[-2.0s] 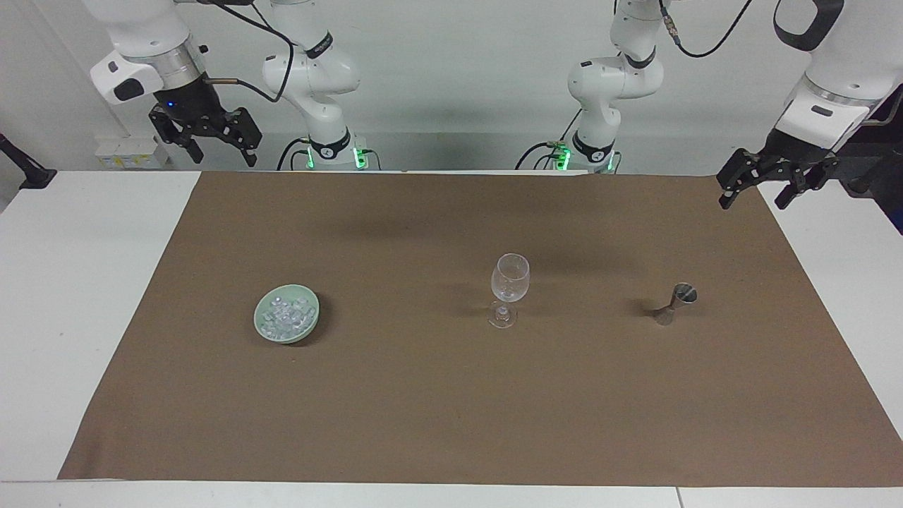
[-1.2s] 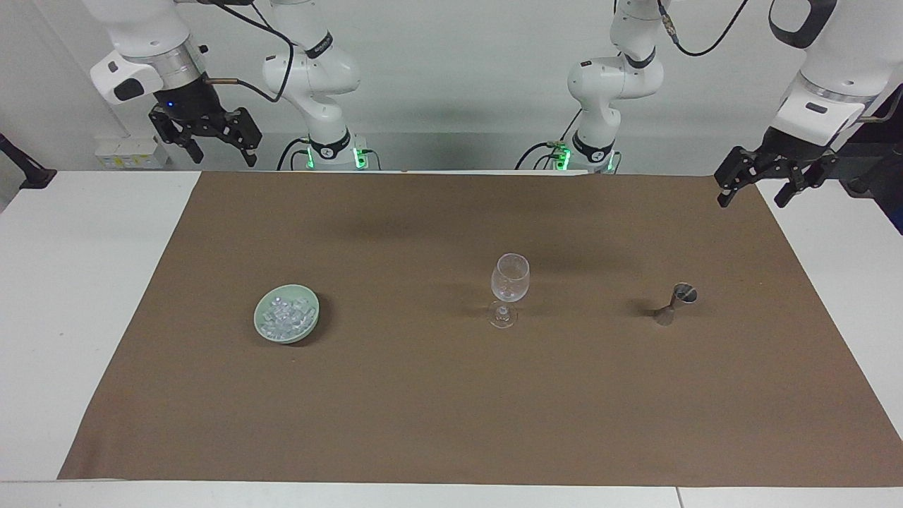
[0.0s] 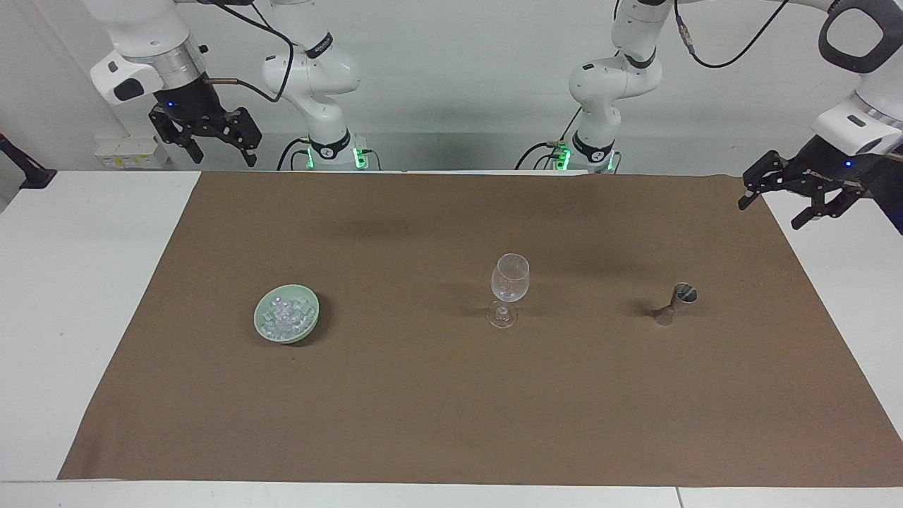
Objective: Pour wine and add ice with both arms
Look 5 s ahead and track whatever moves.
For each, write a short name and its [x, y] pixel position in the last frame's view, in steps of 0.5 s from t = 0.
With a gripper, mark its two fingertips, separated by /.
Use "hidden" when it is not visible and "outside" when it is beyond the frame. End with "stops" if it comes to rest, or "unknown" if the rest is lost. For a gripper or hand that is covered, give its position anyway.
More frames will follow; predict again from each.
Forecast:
robot's left gripper: [743, 207]/[793, 224] [752, 232]/[792, 265] [741, 245]/[769, 284] [721, 263]/[740, 301] [695, 282]/[711, 319] [689, 286]/[706, 323] [680, 286]/[695, 323] [673, 289]/[687, 324] [670, 291]/[683, 323] [668, 292]/[680, 322] [666, 294]/[675, 318]

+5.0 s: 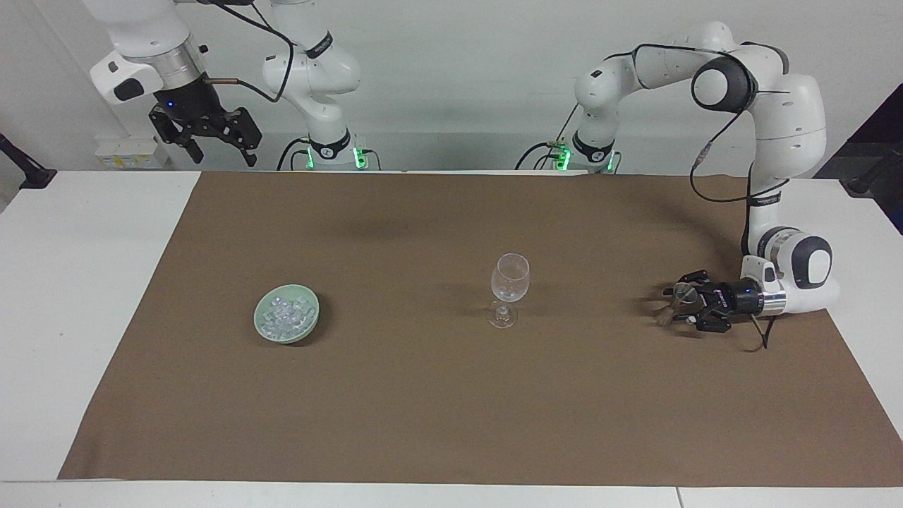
metal jigger: [674, 303] [674, 303] [673, 302] [667, 299] [658, 292] [643, 275] [601, 276] [579, 275] [568, 267] [562, 266] [559, 265]
robot's left gripper: [666, 294]/[675, 318] [664, 296]/[671, 316] [664, 300]/[668, 310] [662, 300]/[665, 309] [649, 290]/[652, 299] [634, 274]/[636, 282] [591, 275]/[592, 283] [569, 273]/[571, 282] [559, 266]/[560, 274] [553, 266]/[554, 275] [549, 266]/[552, 275]

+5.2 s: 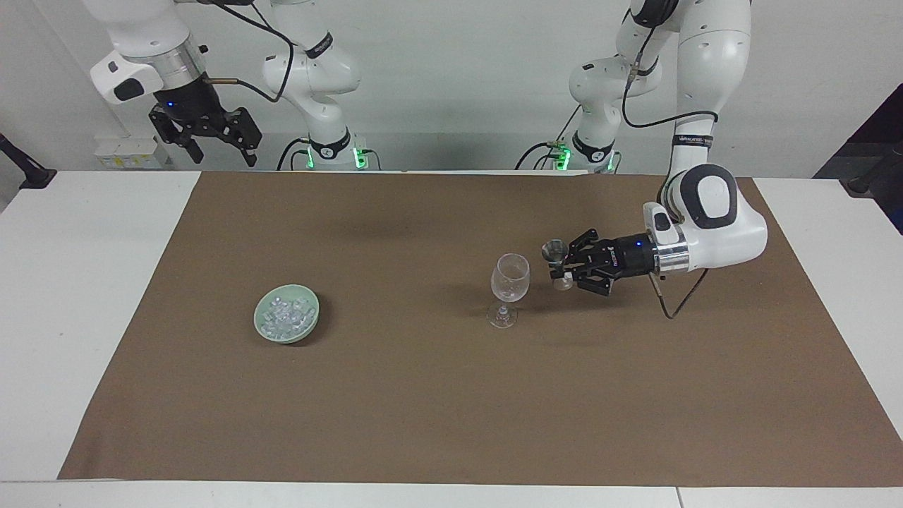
metal jigger: [559, 265] [556, 262] [559, 262] [552, 262] [552, 262] [551, 262] [545, 259] stops

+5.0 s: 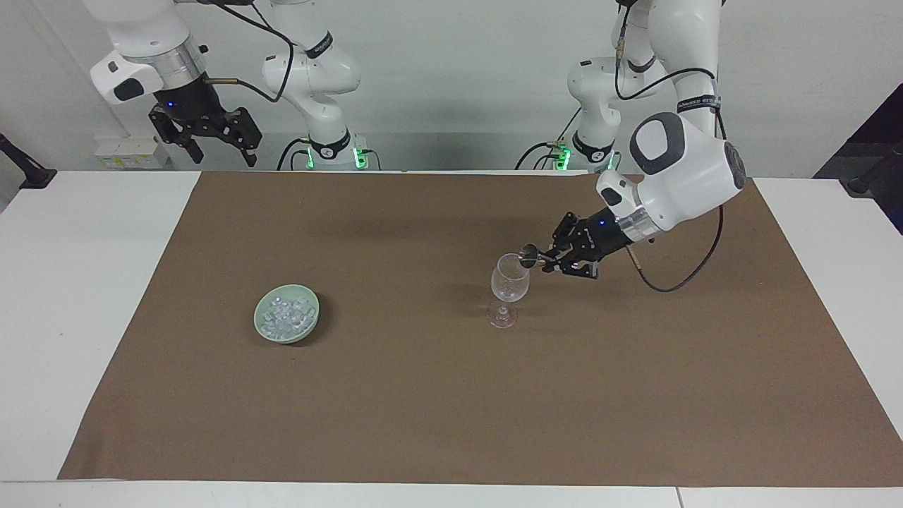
robot's left gripper: [542, 261]/[545, 270] [544, 261]/[547, 271] [544, 261]/[548, 270] [543, 261]/[546, 270] [547, 256]/[551, 265] [549, 253]/[553, 262] [545, 247]/[549, 255] [545, 247]/[550, 255] [545, 246]/[550, 254] [543, 249]/[548, 257] [566, 251]/[572, 259]

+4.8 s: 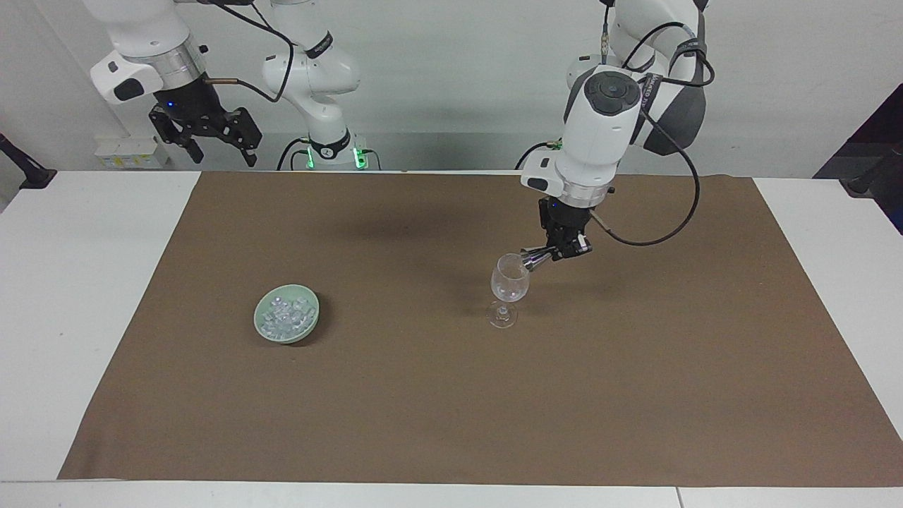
metal jigger: [539, 254] [594, 260] [661, 265] [704, 271] [693, 282] [693, 281] [688, 281] stops
robot's left gripper: [551, 250]/[556, 258] [599, 256]/[606, 265] [656, 265]/[661, 275] [690, 271]/[694, 280] [681, 282]/[684, 291] [684, 279]/[687, 288] [680, 278]/[683, 287] stops
robot's right gripper: [202, 159]/[251, 163] [202, 159]/[251, 163] [202, 159]/[251, 163] [202, 159]/[251, 163] [203, 161]/[252, 164] [212, 202]/[262, 203] [228, 274]/[276, 274] [248, 300]/[291, 300] [261, 317]/[301, 316] [270, 321]/[299, 320] [271, 311]/[299, 310]

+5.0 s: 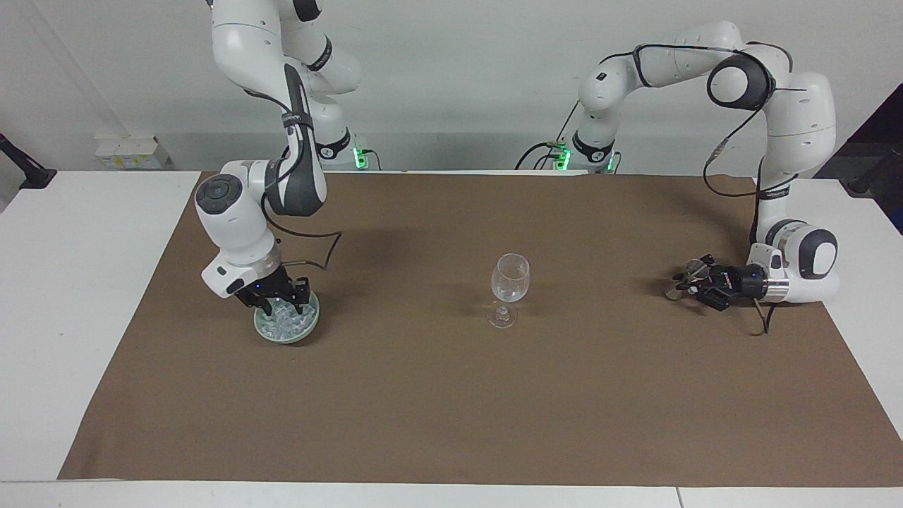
clear ice cube: [285, 313] [285, 313] [285, 313] [282, 314] [274, 308] [274, 269] [333, 238] [411, 226] [472, 235] [503, 253] [508, 259]
robot's left gripper: [675, 279]/[678, 287] [675, 279]/[678, 288] [677, 274]/[683, 294] [697, 268]/[709, 296] [737, 248]/[751, 278] [712, 239]/[728, 274] [683, 189]/[710, 222] [705, 176]/[751, 191] [709, 181]/[758, 179] [714, 179]/[763, 176] [724, 182]/[774, 177]
robot's right gripper: [271, 312]/[299, 311] [272, 312]/[295, 311] [270, 314]/[292, 313] [274, 316]/[287, 315] [269, 314]/[283, 313] [263, 269]/[277, 268] [324, 236]/[339, 236] [405, 225]/[419, 226] [469, 236]/[483, 237] [497, 256]/[511, 256] [502, 262]/[516, 262]

